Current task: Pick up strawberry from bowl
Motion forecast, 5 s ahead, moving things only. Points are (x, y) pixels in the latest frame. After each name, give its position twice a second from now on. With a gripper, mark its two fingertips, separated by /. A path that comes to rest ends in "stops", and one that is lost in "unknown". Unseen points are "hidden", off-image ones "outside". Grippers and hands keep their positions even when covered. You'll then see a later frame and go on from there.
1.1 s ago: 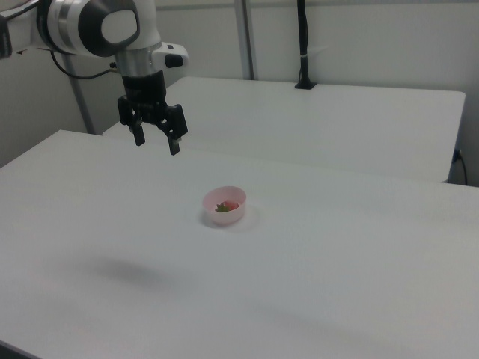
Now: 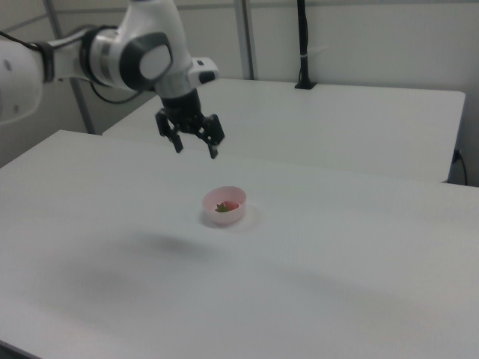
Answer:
red strawberry: (227, 208) (226, 208) (226, 208) (226, 208) (228, 207) (227, 206) (235, 207) (262, 211) (289, 215) (306, 219) (306, 221)
gripper: (214, 156)/(182, 151) (232, 188)/(203, 184) (234, 201)/(209, 198) (234, 203)/(212, 202) (242, 208)/(221, 209) (237, 210)/(223, 212) (236, 201)/(223, 202) (235, 171)/(222, 172) (301, 198)/(286, 199) (317, 221)/(301, 222) (324, 190)/(292, 193)

